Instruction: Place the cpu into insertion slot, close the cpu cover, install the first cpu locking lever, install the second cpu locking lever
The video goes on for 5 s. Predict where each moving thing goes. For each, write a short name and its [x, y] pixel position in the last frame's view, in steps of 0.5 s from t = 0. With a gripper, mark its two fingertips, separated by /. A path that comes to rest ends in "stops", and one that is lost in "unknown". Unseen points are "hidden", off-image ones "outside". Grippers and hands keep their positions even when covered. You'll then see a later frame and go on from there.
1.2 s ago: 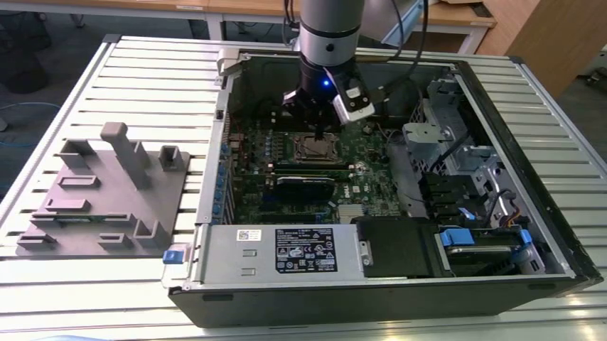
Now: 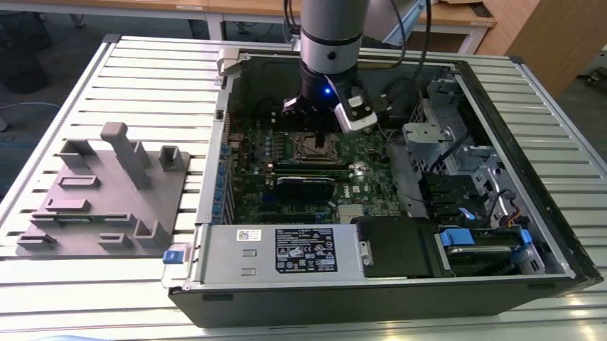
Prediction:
gripper: [322, 145]/[321, 145] [322, 148]/[322, 148] [322, 149]/[322, 149] [320, 150]/[320, 150] [316, 150]/[316, 150] [313, 151]/[313, 151] stops

